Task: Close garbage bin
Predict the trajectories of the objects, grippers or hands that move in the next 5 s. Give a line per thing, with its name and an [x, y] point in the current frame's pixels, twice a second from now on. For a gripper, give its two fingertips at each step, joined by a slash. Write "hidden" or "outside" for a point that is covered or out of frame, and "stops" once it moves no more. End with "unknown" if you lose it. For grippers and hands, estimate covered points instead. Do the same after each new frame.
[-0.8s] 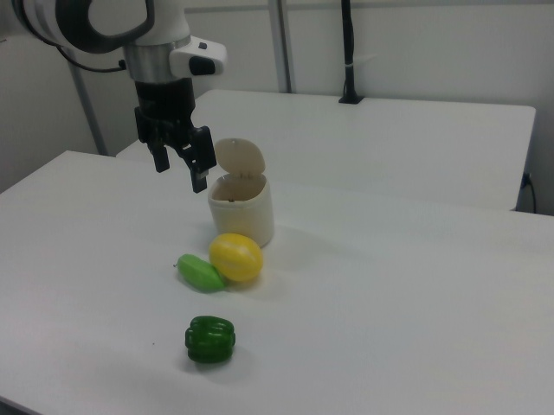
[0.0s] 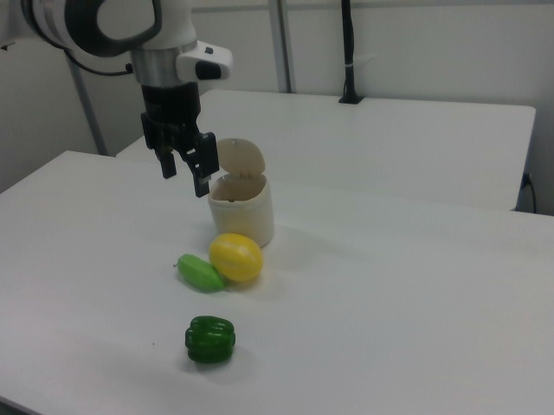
cream garbage bin lid: [240, 157] [240, 157] [240, 157] [240, 157] [239, 161] [238, 167] [237, 173] [238, 179] [238, 186] stops
gripper: [203, 194]/[173, 177] [196, 173]/[194, 172] [208, 131]/[208, 131] [215, 104]/[215, 104] [236, 122]/[235, 122] [240, 137]/[240, 137] [240, 165]/[240, 165] [240, 186]/[240, 186] [241, 191]/[241, 191] [240, 189]/[240, 189] [224, 186]/[219, 184]

